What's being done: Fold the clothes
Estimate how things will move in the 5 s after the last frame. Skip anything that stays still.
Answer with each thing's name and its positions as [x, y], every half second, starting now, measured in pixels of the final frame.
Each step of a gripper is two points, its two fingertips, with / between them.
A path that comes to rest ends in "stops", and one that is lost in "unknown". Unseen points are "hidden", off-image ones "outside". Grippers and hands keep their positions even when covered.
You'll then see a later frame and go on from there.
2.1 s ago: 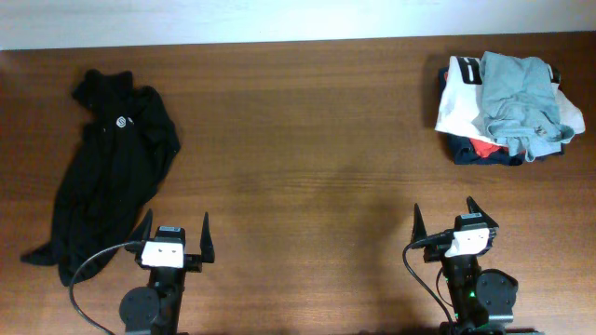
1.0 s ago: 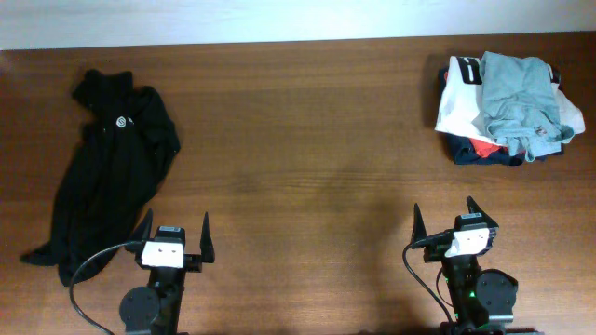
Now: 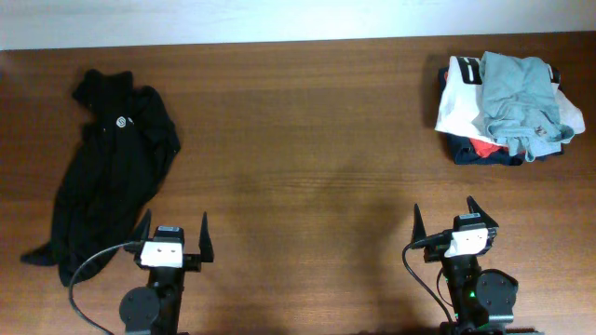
black T-shirt: [110, 172] [110, 172] [110, 172] [110, 172] [110, 172] [110, 172] [110, 172] [110, 172] [151, 145] [215, 105] [227, 107]
robot's left gripper: [150, 211]/[201, 212] [137, 215]/[189, 211] [150, 206]/[203, 209] [140, 172]/[195, 177] [159, 111]/[207, 117] [138, 101]/[185, 100] [113, 128]/[149, 121] [134, 133]/[138, 132] [142, 101]/[142, 101] [214, 56]/[214, 56] [223, 55]/[223, 55]
robot's right gripper: [417, 206]/[467, 199] [413, 205]/[463, 195] [406, 206]/[454, 193] [401, 151]/[448, 134] [390, 116]/[431, 106] [384, 120]/[422, 112] [384, 122]/[422, 115] [381, 127]/[418, 122] [381, 123]/[417, 117] [398, 119]/[430, 121] [364, 113]/[389, 112]

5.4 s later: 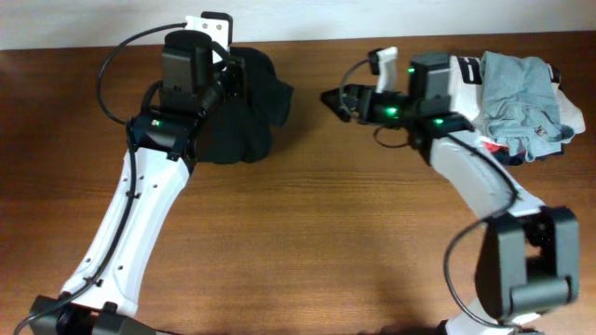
black T-shirt: [237, 108] [237, 108] [237, 108] [255, 114] [292, 113] [347, 108] [380, 104] [380, 105] [381, 106] [380, 92] [340, 102]
robot's left gripper: [226, 57]/[226, 57] [227, 57]/[227, 57] [230, 58]/[230, 58] [241, 91]/[241, 91] [213, 85]/[246, 88] [259, 120]/[293, 136] [317, 157]/[339, 182] [328, 157]/[347, 181] [337, 171]/[337, 171] [287, 117]/[287, 117] [190, 64]/[190, 64]
robot's right gripper: [322, 97]/[342, 97] [279, 100]/[298, 100] [272, 98]/[274, 98] [318, 86]/[318, 86] [370, 51]/[370, 51] [393, 25]/[393, 25] [394, 27]/[394, 27] [399, 29]/[399, 29] [399, 30]/[399, 30] [416, 30]/[416, 30] [441, 42]/[442, 42]

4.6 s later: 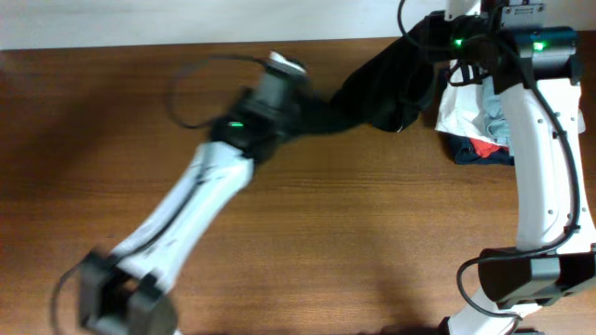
black T-shirt: [380, 88] [331, 105] [337, 139] [347, 176] [334, 170] [308, 156] [298, 155] [296, 154] stops
robot's left gripper: [261, 93]/[261, 93] [179, 67]/[179, 67] [157, 95]/[157, 95] [136, 126]/[137, 126] [146, 118]/[146, 118] [169, 119]/[170, 119] [158, 121]/[184, 118] [201, 123]/[227, 132] [210, 150]/[230, 164] [215, 144]/[231, 156] [220, 148]/[220, 148]
robot's right gripper: [419, 31]/[420, 30] [452, 48]/[452, 48] [479, 96]/[479, 96] [502, 147]/[502, 147] [476, 103]/[477, 103] [385, 84]/[385, 84] [362, 88]/[363, 88] stops

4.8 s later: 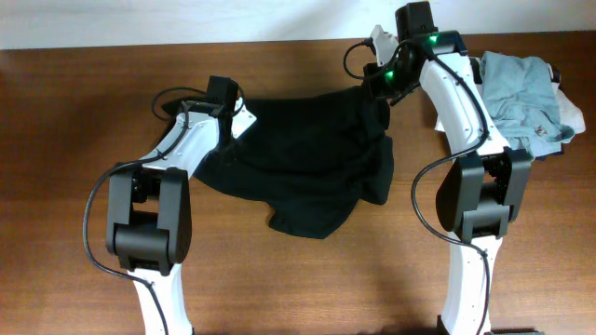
black T-shirt: [296, 154] [287, 149] [284, 145] [284, 145] [290, 121] [293, 157] [293, 211] [292, 162] [286, 143] [284, 137] [284, 138]
robot's left gripper: [218, 146]/[225, 151] [203, 131]/[203, 131] [192, 109]/[195, 110] [193, 109]/[193, 109] [146, 47]/[146, 47] [49, 94]/[49, 94] [63, 125]/[63, 125] [133, 94]/[133, 94] [164, 71]/[164, 71] [159, 83]/[199, 86] [142, 83]/[191, 84]
robot's right gripper: [364, 91]/[364, 91] [364, 94]/[364, 94] [368, 93]/[368, 93] [369, 94]/[369, 94] [440, 53]/[441, 53] [507, 134]/[507, 134] [509, 141]/[509, 141] [425, 78]/[425, 78] [360, 64]/[360, 64] [335, 43]/[369, 34] [350, 69]/[388, 68]

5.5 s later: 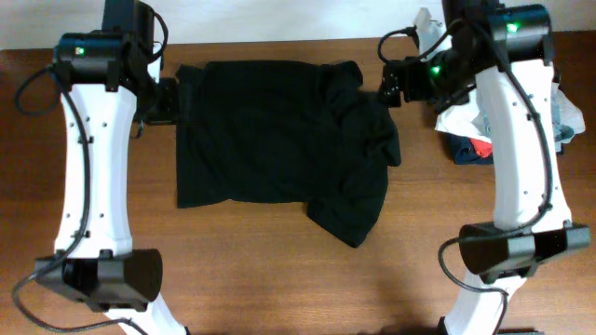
black T-shirt: [284, 139] [284, 139] [284, 139] [284, 139] [284, 139] [284, 139] [284, 139] [284, 139] [284, 139] [285, 142] [285, 153]
robot's left gripper: [126, 120]/[182, 116] [99, 147]/[163, 136] [137, 182]/[188, 166] [149, 191]/[196, 176] [160, 206]/[204, 194] [162, 204]/[205, 194] [167, 208]/[209, 198] [172, 207]/[210, 197] [190, 199]/[204, 195] [190, 204]/[191, 203] [173, 230]/[175, 230]
robot's right gripper: [381, 99]/[426, 99] [413, 127]/[467, 131] [388, 161]/[433, 168] [365, 185]/[405, 189] [356, 194]/[394, 196] [350, 223]/[387, 224] [348, 220]/[383, 221] [350, 226]/[385, 227] [355, 231]/[378, 233] [378, 232]/[379, 232] [408, 225]/[408, 225]

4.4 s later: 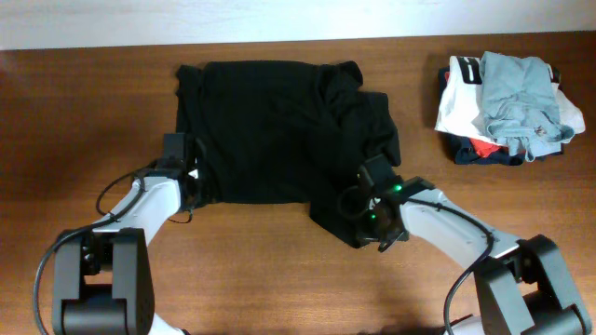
black T-shirt: [285, 140] [285, 153] [286, 158] [288, 168] [287, 158] [285, 153] [284, 121] [256, 125] [253, 123] [270, 43] [274, 63]
robot's left gripper: [195, 199]/[196, 199] [175, 224]/[177, 224] [162, 219]/[164, 218] [157, 229]/[159, 229] [153, 207]/[155, 206] [151, 195]/[153, 195] [118, 119]/[120, 118] [32, 73]/[35, 72] [49, 46]/[52, 45] outside [95, 37]/[98, 36]
robot's right gripper: [371, 234]/[372, 234] [404, 224]/[405, 224] [413, 208]/[413, 208] [423, 229]/[424, 229] [413, 192]/[413, 192] [406, 183]/[406, 183] [415, 92]/[416, 92] [464, 48]/[464, 48] [471, 21]/[471, 21] outside outside

